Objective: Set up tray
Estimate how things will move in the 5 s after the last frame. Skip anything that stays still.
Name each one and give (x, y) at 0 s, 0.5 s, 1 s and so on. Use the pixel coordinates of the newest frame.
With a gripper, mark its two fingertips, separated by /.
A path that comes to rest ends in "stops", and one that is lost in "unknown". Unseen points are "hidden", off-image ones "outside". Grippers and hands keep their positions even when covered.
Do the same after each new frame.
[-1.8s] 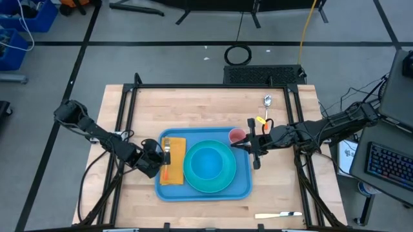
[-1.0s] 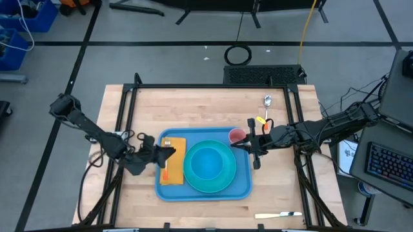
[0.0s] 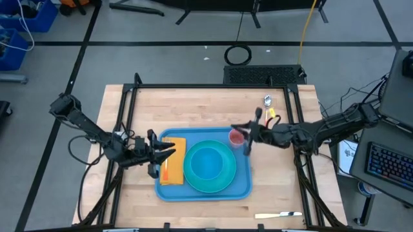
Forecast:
robot's left gripper: (175, 144)/(176, 149) (171, 139)/(172, 145) (168, 135)/(169, 141) (166, 133)/(168, 140) stops
robot's right gripper: (231, 125)/(231, 125) (241, 96)/(241, 96) (250, 88)/(252, 87) (254, 93)/(259, 92) (262, 105)/(267, 105) (265, 110)/(269, 109) (264, 111)/(268, 110) (265, 111)/(269, 111) (266, 113)/(269, 112) (267, 112)/(267, 112) (266, 110)/(266, 110)

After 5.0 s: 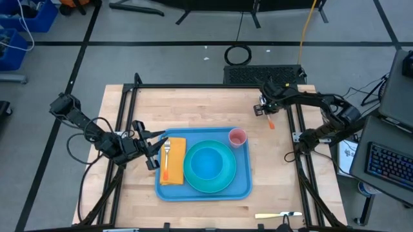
spoon with orange handle: (267, 111) (262, 106) (245, 98) (227, 108) (216, 121) (202, 130) (197, 129) (195, 125) (191, 125) (188, 126) (185, 130)
robot's left gripper: (166, 131)/(168, 137) (166, 131)/(168, 137) (165, 130)/(168, 136) (171, 129)/(174, 135) (178, 125)/(181, 131) (182, 128)/(185, 133) (182, 127)/(185, 132) (183, 127)/(185, 132) (183, 127)/(186, 132) (182, 125)/(185, 129) (182, 126)/(183, 126)
robot's right gripper: (266, 110)/(266, 110) (260, 103)/(260, 103) (242, 98)/(242, 98) (224, 107)/(224, 107) (216, 125)/(216, 125) (196, 132)/(196, 132) (192, 129)/(192, 129) (191, 126)/(191, 126) (186, 126)/(186, 126) stops

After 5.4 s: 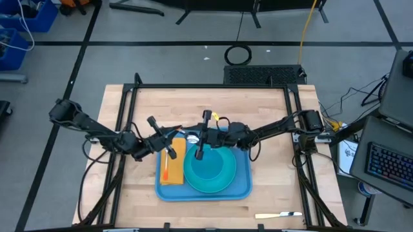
spoon with orange handle: (184, 134) (180, 134) (176, 134) (169, 134) (166, 140) (168, 150) (166, 158) (170, 164) (171, 166) (178, 170) (184, 173)
robot's left gripper: (182, 126)/(182, 126) (178, 121)/(178, 121) (178, 129)/(178, 129) (173, 147)/(173, 147) (170, 158)/(170, 158) (175, 171)/(175, 171) (174, 177)/(174, 177) (176, 183)/(176, 183) (176, 184)/(176, 184) (181, 187)/(181, 187) (183, 191)/(183, 191)
robot's right gripper: (181, 130)/(181, 127) (183, 133)/(186, 125) (196, 125)/(200, 119) (205, 119)/(210, 113) (217, 114)/(222, 108) (218, 111)/(223, 105) (214, 118)/(219, 111) (208, 131)/(210, 123) (208, 137)/(207, 129) (204, 141)/(202, 135) (201, 154)/(198, 147)

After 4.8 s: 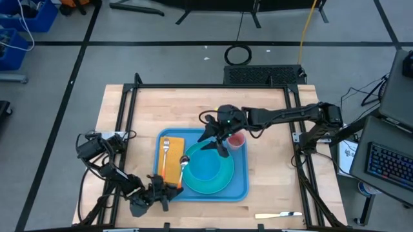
spoon with orange handle: (183, 172) (186, 174) (187, 175) (187, 175) (187, 174) (187, 173) (185, 169) (181, 159) (177, 155) (172, 154) (170, 156)
robot's left gripper: (183, 189)/(183, 189) (185, 190)/(185, 191) (186, 191)/(186, 191) (186, 190)/(186, 191) (186, 190)/(186, 190) (186, 189)/(186, 189) (185, 192)/(186, 194) (177, 204)/(177, 206) (163, 200)/(163, 203) (163, 198)/(162, 201) (161, 197)/(161, 201)
robot's right gripper: (200, 148)/(198, 142) (198, 163)/(196, 156) (194, 160)/(193, 153) (194, 161)/(193, 154) (192, 160)/(191, 154) (191, 157)/(190, 156) (189, 149)/(189, 149) (186, 135)/(186, 135) (185, 132)/(185, 132) (176, 133)/(176, 133) (173, 134)/(173, 134)

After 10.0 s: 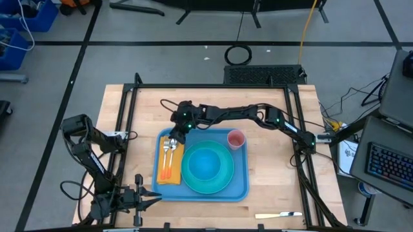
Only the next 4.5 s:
robot's left gripper: (161, 196)/(161, 199) (162, 200)/(162, 204) (168, 199)/(167, 203) (174, 194)/(174, 197) (186, 183)/(186, 186) (190, 184)/(190, 187) (192, 180)/(192, 184) stops
robot's right gripper: (169, 137)/(170, 134) (172, 143)/(172, 140) (204, 152)/(204, 152) (236, 165)/(236, 165) (251, 187)/(251, 185) (261, 199)/(261, 192) (270, 214)/(271, 206) (276, 219)/(277, 211) (278, 216)/(279, 209) (277, 212)/(278, 207)

